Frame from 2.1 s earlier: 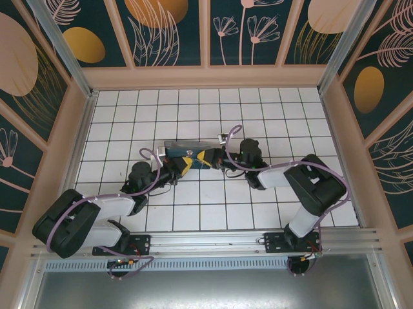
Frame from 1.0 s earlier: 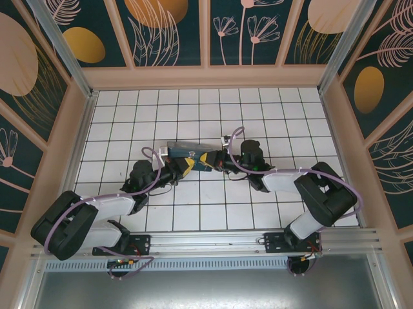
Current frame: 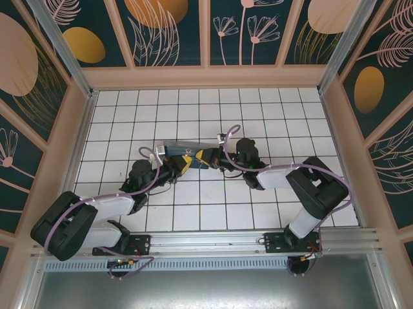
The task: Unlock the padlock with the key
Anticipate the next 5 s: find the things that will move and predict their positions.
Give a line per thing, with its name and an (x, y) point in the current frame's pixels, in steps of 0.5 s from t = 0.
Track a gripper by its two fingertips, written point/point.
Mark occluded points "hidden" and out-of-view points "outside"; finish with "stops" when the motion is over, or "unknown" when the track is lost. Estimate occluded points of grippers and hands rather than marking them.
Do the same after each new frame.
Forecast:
Starry Night tin box: (189, 155) (187, 153) (186, 153) (184, 153) (182, 153) (181, 152) (184, 151) (187, 152) stops
small padlock: (188, 156) (187, 154) (185, 154) (184, 155) (184, 156) (184, 159) (185, 164) (186, 168) stops
robot's left gripper: (191, 160)/(191, 160) (189, 158)/(189, 158) (188, 159)/(188, 159) (187, 159)/(187, 158) (187, 160)/(187, 160) (186, 162)/(186, 162) (186, 167)/(187, 167) (188, 171)/(188, 171) (185, 171)/(190, 164) (185, 167)/(189, 161) (188, 162)/(190, 158)

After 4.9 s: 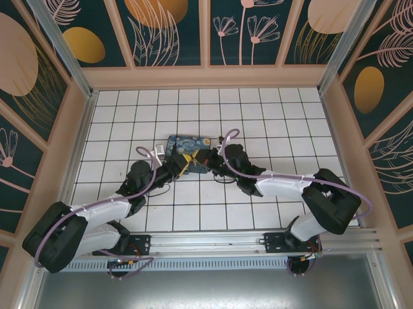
small silver keys: (196, 163) (194, 162) (193, 162) (194, 162) (198, 163) (202, 163) stops
robot's left gripper: (188, 162)/(190, 158) (189, 161)/(190, 158) (189, 159)/(190, 157) (190, 157)/(190, 157) (193, 155)/(193, 155) (201, 158)/(201, 158) stops
robot's right gripper: (194, 154)/(194, 154) (192, 153)/(192, 153) (191, 153)/(191, 153) (193, 155)/(193, 155) (202, 151)/(206, 156) (217, 158)/(220, 160) (207, 157)/(210, 159) (204, 158)/(205, 160) stops

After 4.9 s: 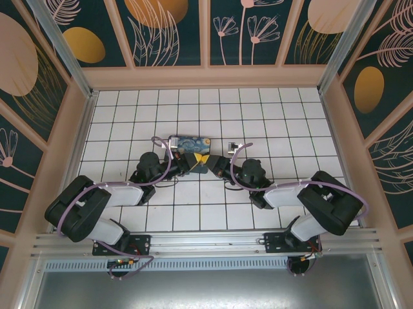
robot's left gripper: (202, 157)/(202, 157) (202, 157)/(202, 157) (201, 157)/(201, 157) (201, 157)/(201, 157) (199, 158)/(199, 158) (183, 158)/(191, 153) (173, 174)/(186, 173) (178, 173)/(189, 173) (183, 167)/(193, 168) (189, 166)/(198, 167) (191, 166)/(200, 166)
robot's right gripper: (203, 157)/(204, 159) (203, 158)/(204, 159) (204, 159)/(204, 160) (204, 159)/(204, 159) (203, 160)/(203, 160) (207, 157)/(207, 158) (201, 155)/(201, 155) (201, 153)/(201, 153) stops

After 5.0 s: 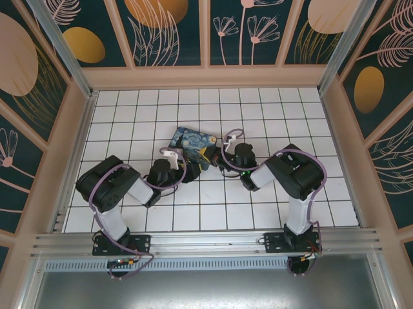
small silver keys: (200, 158) (200, 158) (200, 158) (200, 158) (200, 162) (201, 170) (202, 173) (202, 174) (200, 171) (198, 169) (196, 166)
robot's left gripper: (191, 166)/(200, 166) (191, 169)/(198, 168) (191, 167)/(198, 166) (189, 166)/(194, 165) (190, 165)/(191, 165) (194, 163)/(194, 162) (194, 165)/(194, 165) (193, 166)/(193, 165) (192, 166)/(193, 165) (192, 165)/(192, 164) (190, 163)/(190, 162)
robot's right gripper: (202, 151)/(202, 151) (202, 150)/(202, 150) (202, 150)/(202, 150) (202, 150)/(202, 150) (203, 151)/(203, 151) (206, 178)/(206, 178) (207, 175)/(207, 175) (203, 171)/(203, 171) (202, 168)/(202, 168) (201, 166)/(201, 166) (198, 163)/(198, 163)

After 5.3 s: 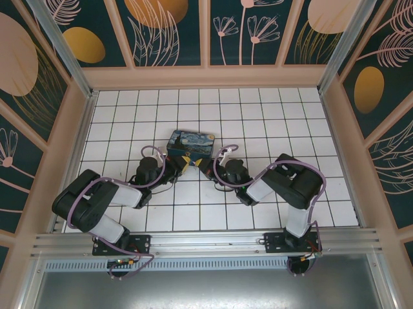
Starry Night tin box: (190, 148) (187, 146) (182, 144) (180, 143) (179, 143) (177, 142) (175, 142) (177, 143) (184, 145) (190, 149) (194, 150)
small padlock: (188, 158) (184, 155) (180, 153) (179, 151) (178, 151) (177, 149) (176, 147) (178, 147) (186, 155) (190, 162) (192, 165)
small silver keys: (194, 164) (190, 162) (187, 159) (185, 157) (185, 156) (184, 154) (182, 152) (184, 152) (192, 159) (197, 168) hidden
robot's left gripper: (189, 161)/(189, 161) (186, 159)/(187, 159) (183, 158)/(183, 157) (183, 157)/(183, 156) (181, 154)/(181, 153) (182, 154)/(182, 154) (179, 150)/(179, 149) (183, 153)/(183, 152) (187, 158)/(187, 157) (191, 168)/(191, 167) (193, 169)/(193, 168)
robot's right gripper: (197, 162)/(197, 162) (194, 159)/(194, 159) (190, 157)/(190, 157) (190, 156)/(190, 156) (188, 152)/(188, 152) (188, 153)/(188, 153) (186, 147)/(186, 148) (187, 149)/(187, 149) (187, 149)/(192, 154) (198, 164)/(209, 168) (201, 178)/(213, 174)

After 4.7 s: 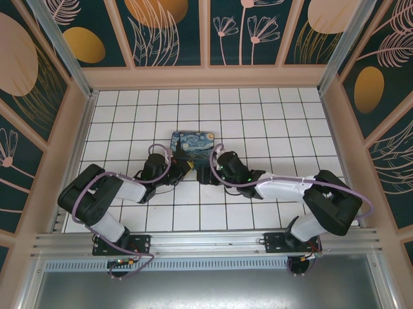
Starry Night tin box: (192, 150) (195, 151) (196, 150) (196, 149) (194, 149) (193, 146) (193, 142) stops
small padlock: (192, 164) (193, 165) (193, 165) (192, 164) (192, 164) (196, 161) (199, 156) stops
robot's left gripper: (192, 167)/(192, 167) (193, 169)/(194, 168) (194, 168)/(194, 168) (193, 166)/(193, 165) (193, 167)/(194, 165) (187, 172)/(194, 163) (180, 137)/(196, 129) (158, 126)/(177, 118) (158, 128)/(177, 120) stops
robot's right gripper: (199, 173)/(211, 172) (202, 180)/(212, 175) (199, 172)/(207, 168) (198, 168)/(199, 168) (196, 169)/(208, 166) (198, 157)/(208, 158) (202, 151)/(211, 153) (202, 156)/(210, 157) (199, 158)/(206, 158) (199, 159)/(205, 159) (203, 161)/(203, 161)

